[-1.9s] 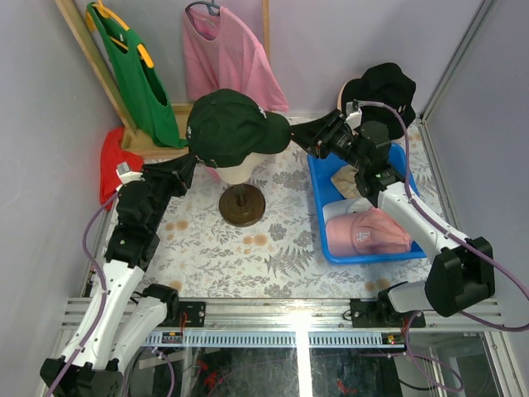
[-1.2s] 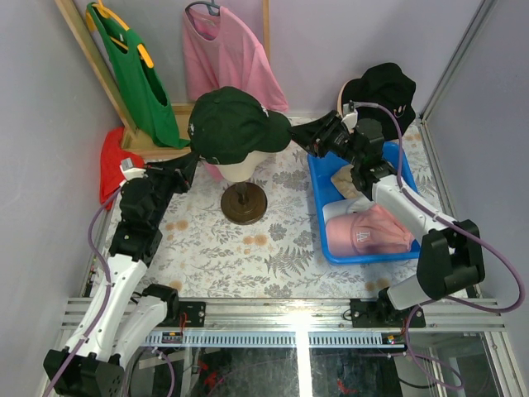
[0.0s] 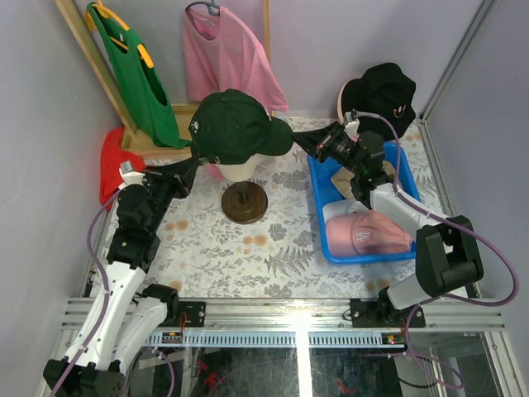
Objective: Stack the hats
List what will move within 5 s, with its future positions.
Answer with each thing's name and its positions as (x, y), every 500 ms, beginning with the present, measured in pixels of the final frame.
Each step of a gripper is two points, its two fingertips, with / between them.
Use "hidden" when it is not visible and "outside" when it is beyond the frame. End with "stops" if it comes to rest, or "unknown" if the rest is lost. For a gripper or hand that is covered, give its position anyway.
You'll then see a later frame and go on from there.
robot's left gripper: (199, 157)/(199, 157) (199, 159)/(199, 159) (190, 160)/(188, 156) (188, 160)/(186, 157) (184, 160)/(181, 153) (190, 147)/(187, 138) (192, 139)/(190, 132) (190, 140)/(190, 137) (191, 145)/(191, 143) stops
robot's right gripper: (293, 135)/(293, 135) (292, 136)/(292, 136) (292, 137)/(292, 138) (291, 140)/(291, 142) (293, 137)/(294, 140) (293, 125)/(294, 129) (291, 124)/(291, 129) (291, 117)/(292, 121) (296, 117)/(297, 123) (296, 123)/(297, 130) (292, 125)/(293, 131)

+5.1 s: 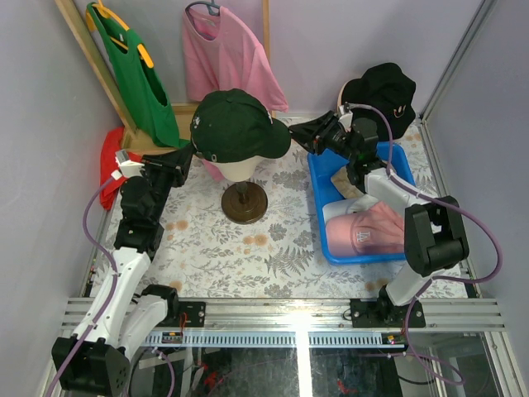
robot's left gripper: (193, 147)/(192, 146) (194, 148)/(194, 147) (193, 152)/(193, 151) (190, 159)/(190, 150) (172, 158)/(171, 143) (156, 155)/(159, 139) (157, 159)/(165, 143) (156, 160)/(165, 144) (159, 160)/(168, 146) (158, 157)/(168, 144) (156, 155)/(168, 142)
robot's right gripper: (289, 126)/(290, 133) (287, 122)/(287, 124) (287, 115)/(287, 116) (288, 113)/(288, 118) (296, 115)/(298, 122) (327, 136)/(337, 142) (349, 157)/(374, 168) (364, 174)/(388, 185) (367, 176)/(388, 190) (369, 176)/(386, 189) (379, 173)/(379, 173)

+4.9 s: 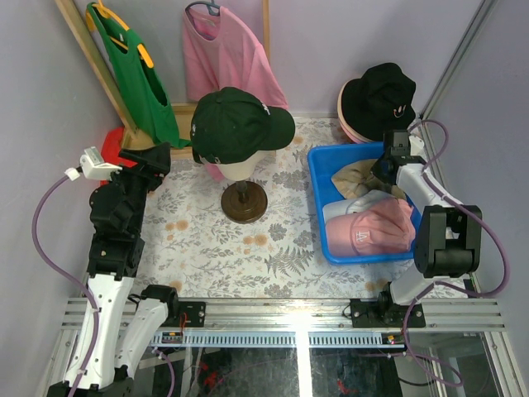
tan baseball cap: (365, 181) (364, 177) (360, 180) (360, 182) (360, 182) (359, 182) (357, 181) (356, 178) (362, 156) (372, 136) (376, 128)
robot's left gripper: (156, 155)/(167, 142) (154, 145)/(166, 133) (152, 119)/(167, 113) (173, 85)/(189, 85) (243, 71)/(265, 80) (262, 87)/(285, 98) (265, 87)/(289, 99) (266, 89)/(290, 102) (303, 99)/(327, 119) (328, 123)/(356, 150) (340, 133)/(373, 165)
robot's right gripper: (379, 174)/(379, 174) (381, 159)/(381, 159) (382, 144)/(382, 144) (372, 134)/(379, 140) (351, 169)/(364, 180) (353, 173)/(366, 184) (354, 164)/(368, 173) (358, 164)/(358, 164) (368, 133)/(368, 133) (380, 104)/(380, 104) (387, 90)/(387, 90)

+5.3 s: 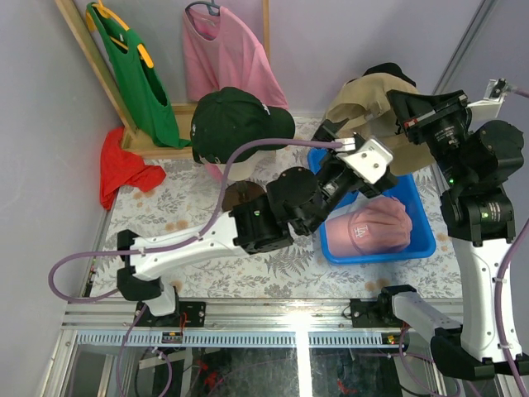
tan baseball cap: (379, 122) (378, 127) (383, 137) (376, 126) (369, 100) (305, 67) (272, 54) (256, 51) (242, 63) (232, 71) (224, 76)
robot's left gripper: (344, 120)/(382, 150) (358, 110)/(397, 136) (351, 96)/(383, 113) (349, 86)/(363, 95) (332, 60)/(332, 60) (267, 20)/(268, 20) (230, 16)/(230, 16) (221, 13)/(221, 13) (208, 40)/(208, 40) (202, 60)/(203, 60) (207, 84)/(207, 84)
robot's right gripper: (391, 91)/(391, 91) (395, 95)/(395, 95) (400, 105)/(400, 105) (386, 92)/(386, 92) (369, 60)/(369, 60) (294, 27)/(294, 27) (253, 18)/(253, 18) (241, 16)/(241, 16) (221, 43)/(221, 43) (218, 63)/(218, 63) (222, 89)/(222, 89)

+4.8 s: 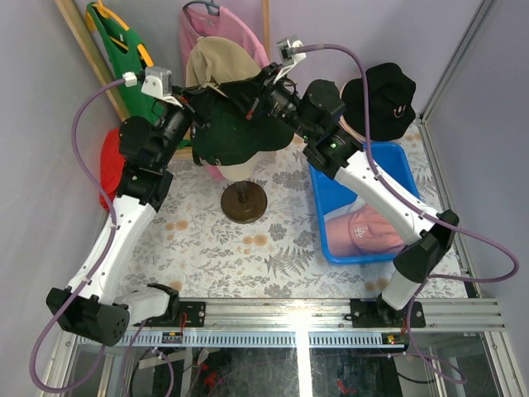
dark green baseball cap: (238, 127) (231, 131) (225, 135) (222, 138) (216, 142) (212, 145) stops
tan baseball cap: (226, 74) (221, 83) (217, 91) (212, 94) (204, 104) (198, 111) (201, 108) (208, 102) (209, 109) (211, 116) (211, 120)
mannequin head on stand: (238, 165) (232, 168) (228, 170) (225, 173) (221, 176) (218, 180) stops
robot's left gripper: (207, 80)/(207, 80) (205, 97)/(205, 97) (199, 105)/(199, 105) (196, 112)/(196, 112) (190, 125)/(190, 125) (188, 137)/(188, 137) (171, 147)/(188, 151) (156, 149)/(175, 149) (161, 134)/(176, 128) (166, 132)/(177, 128) (172, 131)/(172, 131)
robot's right gripper: (223, 84)/(223, 84) (220, 102)/(220, 102) (223, 114)/(223, 114) (220, 117)/(220, 117) (217, 122)/(217, 122) (216, 127)/(216, 127) (236, 113)/(236, 113) (237, 113)/(237, 113) (234, 122)/(234, 122) (234, 134)/(234, 134) (232, 138)/(235, 137)

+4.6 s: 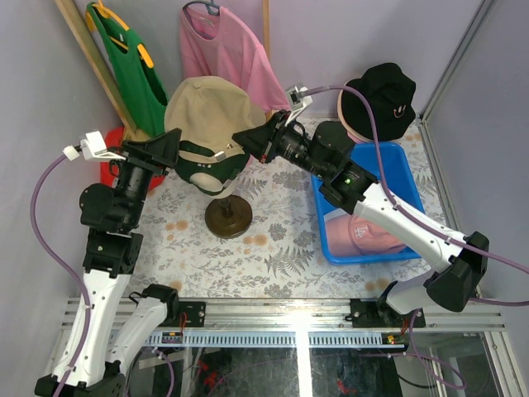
dark green baseball cap: (211, 146) (211, 146) (211, 146) (211, 145) (213, 143) (214, 140) (220, 134) (227, 128) (232, 123) stops
tan baseball cap: (212, 117) (210, 120) (212, 125) (211, 127) (212, 126) (213, 123) (219, 117) (227, 110) (233, 106) stops
mannequin head on stand: (217, 181) (217, 181) (217, 181) (217, 181) (218, 179) (220, 175) (224, 169) (229, 163) (232, 158) stops
robot's left gripper: (167, 131)/(176, 127) (170, 133)/(171, 133) (172, 142)/(172, 142) (176, 151)/(176, 151) (172, 148)/(173, 148) (172, 144)/(174, 142) (171, 131)/(177, 126) (168, 125)/(184, 114) (165, 121)/(184, 107) (163, 118)/(184, 103) (155, 123)/(175, 106)
robot's right gripper: (234, 135)/(234, 134) (232, 140)/(236, 137) (236, 145)/(243, 141) (237, 155)/(244, 151) (234, 158)/(247, 152) (253, 154)/(269, 146) (280, 113)/(296, 116) (280, 92)/(293, 100) (276, 90)/(283, 99) (280, 87)/(280, 88) (283, 94)/(283, 94)

